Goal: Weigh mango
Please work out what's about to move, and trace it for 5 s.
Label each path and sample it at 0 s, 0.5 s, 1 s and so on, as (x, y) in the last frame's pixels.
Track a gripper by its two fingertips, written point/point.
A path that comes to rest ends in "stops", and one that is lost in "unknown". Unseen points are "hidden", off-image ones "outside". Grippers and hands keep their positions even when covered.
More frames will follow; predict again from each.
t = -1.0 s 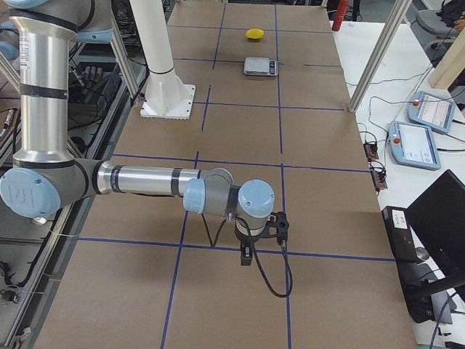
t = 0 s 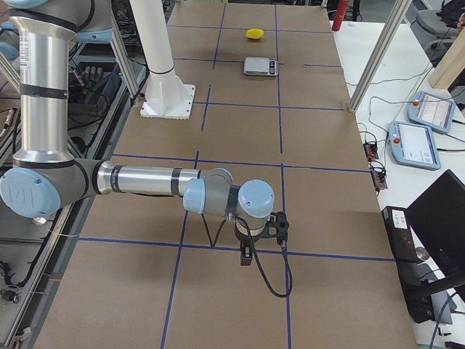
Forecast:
yellow mango: (254, 34) (254, 34) (254, 34) (254, 33) (254, 32) (257, 36) (260, 42) (263, 48) (262, 53) (261, 58) (261, 60)
right gripper: outside (258, 19)/(258, 14) (255, 30)/(255, 25) (254, 32)/(254, 27) (254, 34)/(254, 29) (257, 40)/(257, 35) (261, 46)/(261, 41) (264, 52)/(264, 46) (264, 55)/(264, 49) (264, 57)/(264, 52) outside

